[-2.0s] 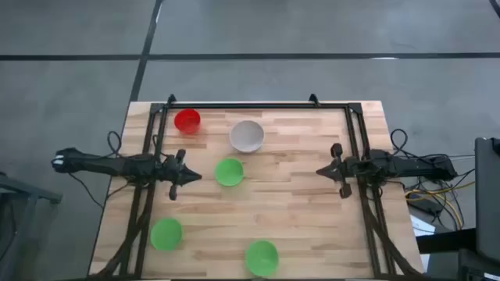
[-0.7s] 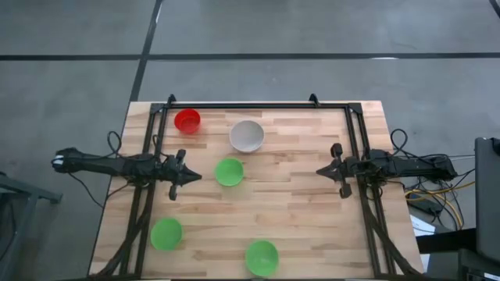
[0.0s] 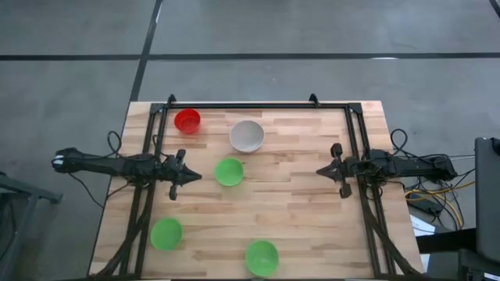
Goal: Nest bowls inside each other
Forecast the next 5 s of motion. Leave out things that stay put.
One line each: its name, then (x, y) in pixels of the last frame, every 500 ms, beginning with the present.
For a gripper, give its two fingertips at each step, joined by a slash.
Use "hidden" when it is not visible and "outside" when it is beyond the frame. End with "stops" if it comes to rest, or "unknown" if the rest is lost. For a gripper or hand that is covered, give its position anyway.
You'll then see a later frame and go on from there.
left gripper: (202, 176)/(202, 178) (202, 176)/(202, 178) (202, 176)/(202, 178) (202, 176)/(202, 178) (202, 176)/(202, 177) (202, 173)/(202, 174) (193, 162)/(193, 163) (191, 155)/(191, 156) (195, 159)/(194, 162) (200, 164)/(197, 168) (205, 165)/(200, 172)

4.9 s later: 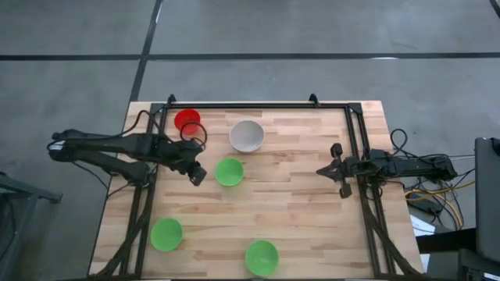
small green bowl: (229, 172) (229, 172) (229, 172) (229, 172) (229, 172) (229, 172) (229, 172) (231, 173) (233, 175) (236, 168) (238, 153)
left gripper: (204, 166)/(198, 173) (211, 162)/(205, 172) (218, 158)/(212, 169) (220, 158)/(215, 169) (221, 160)/(216, 171) (223, 162)/(217, 173) (224, 164)/(217, 173) (224, 165)/(219, 171) (223, 166)/(220, 169) (225, 159)/(223, 160) (227, 144)/(225, 146)

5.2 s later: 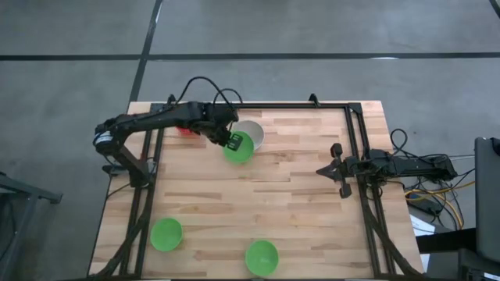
small green bowl: (238, 148) (242, 140) (245, 133) (246, 131) (246, 133) (247, 136) stops
left gripper: (227, 138)/(225, 140) (230, 132)/(229, 133) (234, 125)/(232, 127) (235, 124)/(233, 125) (235, 126)/(233, 127) (236, 128)/(235, 130) (238, 129)/(236, 131) (240, 127)/(235, 134) (239, 122)/(234, 130) stops

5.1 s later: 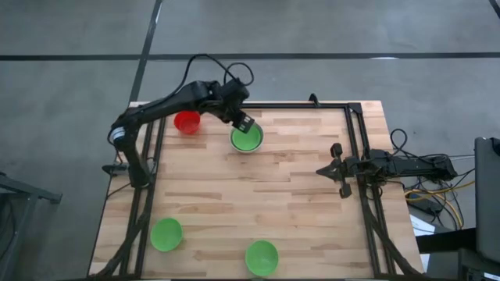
left gripper: (241, 120)/(236, 128) (242, 138)/(235, 146) (223, 163)/(224, 172) (222, 187)/(223, 195) (235, 200)/(236, 208) (242, 208)/(239, 215) (248, 219)/(241, 226) (252, 229)/(244, 236) (253, 237)/(244, 243) (255, 242)/(246, 248) (255, 245)/(247, 250)

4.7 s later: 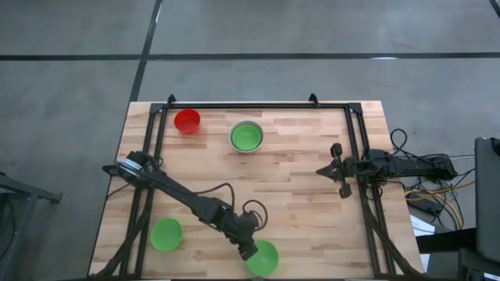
green bowl: (262, 258) (260, 260) (259, 261) (257, 261) (256, 256) (255, 243) (251, 229) (246, 218) (238, 202) (236, 175) (242, 145)
left gripper: (256, 244)/(247, 250) (254, 245)/(248, 250) (252, 247)/(249, 250) (250, 247)/(248, 249) (249, 242)/(247, 244) (247, 230)/(245, 231) (242, 216)/(241, 217) (237, 205)/(236, 207) (229, 189)/(227, 191) (226, 163)/(224, 165) (231, 136)/(229, 138)

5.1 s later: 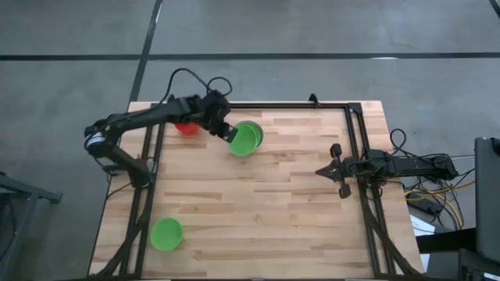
left gripper: (232, 131)/(230, 133) (234, 126)/(233, 127) (235, 126)/(234, 128) (234, 128)/(233, 130) (234, 126)/(233, 128) (237, 126)/(233, 133) (237, 121)/(233, 129) (237, 118)/(232, 126) (232, 124)/(227, 132) (218, 137)/(212, 145) (200, 158)/(194, 166)

